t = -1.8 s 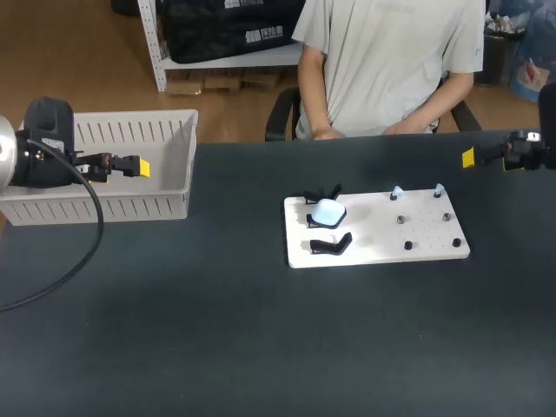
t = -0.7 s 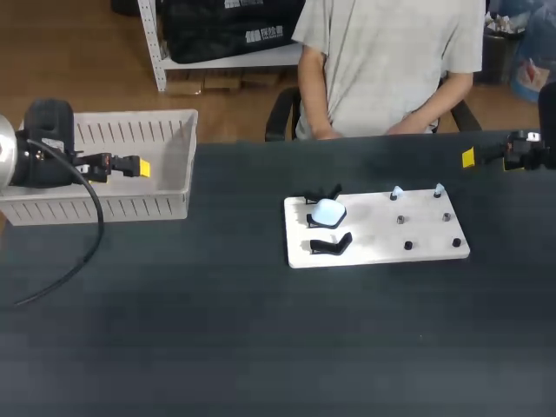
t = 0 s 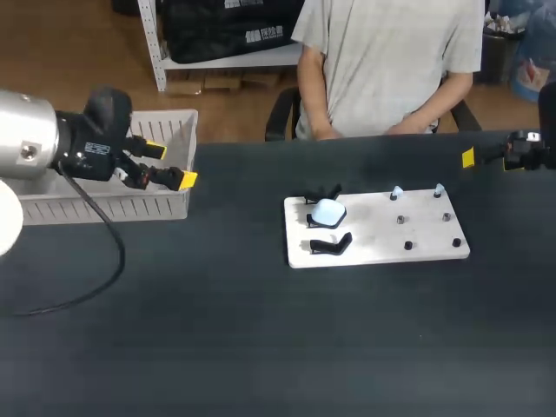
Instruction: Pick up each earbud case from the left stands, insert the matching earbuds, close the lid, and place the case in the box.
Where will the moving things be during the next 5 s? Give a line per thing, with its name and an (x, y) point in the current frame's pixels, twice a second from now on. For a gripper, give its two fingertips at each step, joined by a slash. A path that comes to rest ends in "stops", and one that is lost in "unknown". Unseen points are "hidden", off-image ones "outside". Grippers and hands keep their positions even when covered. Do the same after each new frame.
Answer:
robot's left gripper: (163, 153)/(191, 178) (214, 169)/(223, 207) (254, 191)/(255, 229) (282, 194)/(282, 230) (301, 198)/(302, 229) (308, 202)/(311, 226) (313, 203)/(315, 223) (319, 207)/(321, 223) (324, 209)/(325, 223) stops

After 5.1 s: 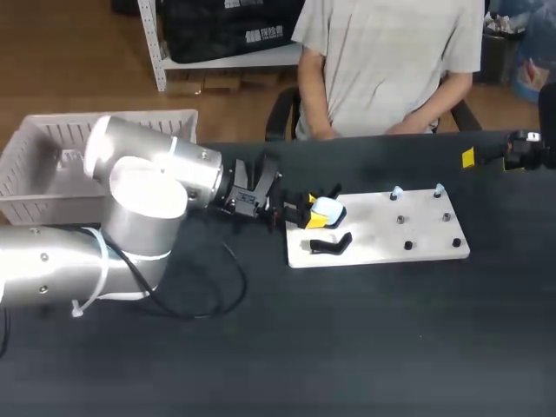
light blue earbud case: (327, 210) (318, 184) (314, 170) (316, 174) (318, 177) (327, 184) (334, 189) stops
robot's left gripper: (324, 211)/(325, 220) (321, 181)/(322, 190) (306, 169)/(307, 179) (303, 170)/(305, 181) (308, 171)/(309, 182) (329, 183)/(329, 195) (337, 189)/(338, 200) stops
robot's right gripper: (467, 163)/(505, 166) (467, 163)/(505, 166) (467, 163)/(505, 166) (467, 163)/(505, 166) (466, 167)/(504, 168) (447, 195)/(481, 189) (400, 206)/(434, 195) (363, 207)/(399, 198) (342, 206)/(378, 199) (340, 202)/(377, 195) (344, 194)/(380, 189)

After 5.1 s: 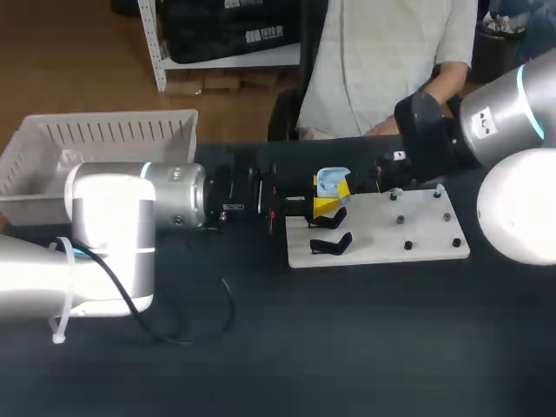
light blue earbud: (440, 189) (440, 189) (440, 189) (440, 189) (440, 189) (440, 189) (442, 189) (442, 189) (441, 184) (441, 172) (427, 164)
robot's right gripper: (344, 194)/(380, 189) (355, 167)/(392, 162) (415, 165)/(459, 157) (424, 190)/(468, 170) (431, 196)/(469, 182) (437, 194)/(456, 187) (440, 193)/(452, 189) (440, 194)/(449, 190) (440, 195)/(448, 191) (441, 182)/(449, 179) (426, 171)/(435, 168)

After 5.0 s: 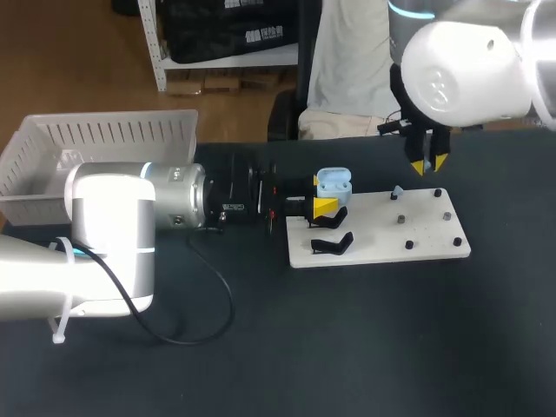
light blue earbud: (427, 164) (381, 174) (371, 178) (354, 175) (348, 171) (345, 171) (341, 173) (332, 177) (330, 177) (334, 176) (335, 177)
robot's right gripper: (426, 171)/(435, 168) (381, 180)/(392, 177) (369, 184)/(380, 181) (351, 178)/(362, 179) (347, 175)/(357, 176) (346, 175)/(356, 177) (343, 178)/(351, 183) (334, 183)/(342, 187) (334, 179)/(342, 184) stops

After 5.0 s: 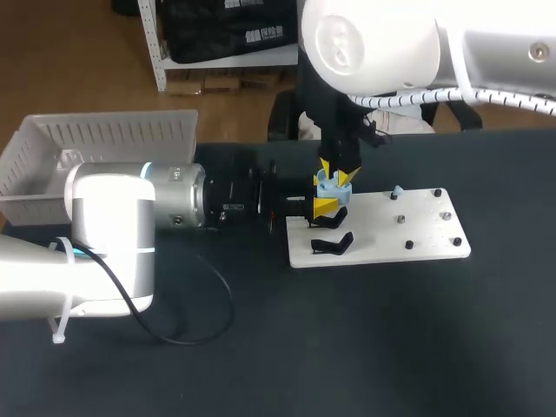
robot's right gripper: (338, 181)/(345, 186) (341, 183)/(348, 187) (340, 184)/(347, 189) (332, 180)/(351, 192) (348, 159)/(380, 174) (381, 158)/(409, 169) (391, 167)/(419, 168) (401, 184)/(428, 184) (399, 188)/(422, 188) (397, 193)/(417, 193) (395, 194)/(413, 195)

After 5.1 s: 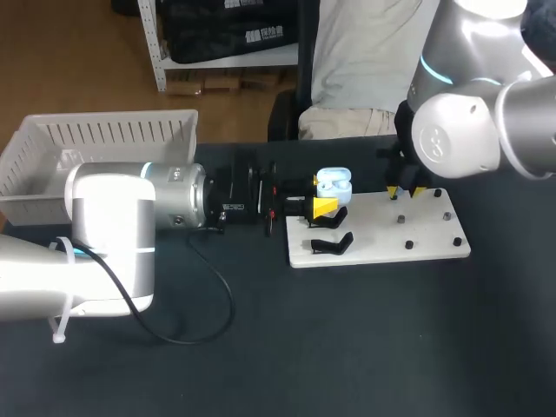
light blue earbud: (397, 191) (399, 191) (399, 191) (399, 185) (401, 167) (389, 156) (368, 154) (347, 151) (342, 159) (337, 167) (332, 175)
robot's right gripper: (395, 195)/(413, 195) (397, 194)/(409, 195) (397, 194)/(405, 195) (397, 193)/(405, 193) (400, 174)/(409, 174) (397, 149)/(407, 150) (356, 151)/(367, 151) (345, 156)/(356, 158) (340, 157)/(352, 157) (327, 172)/(338, 168) (330, 180)/(340, 177)

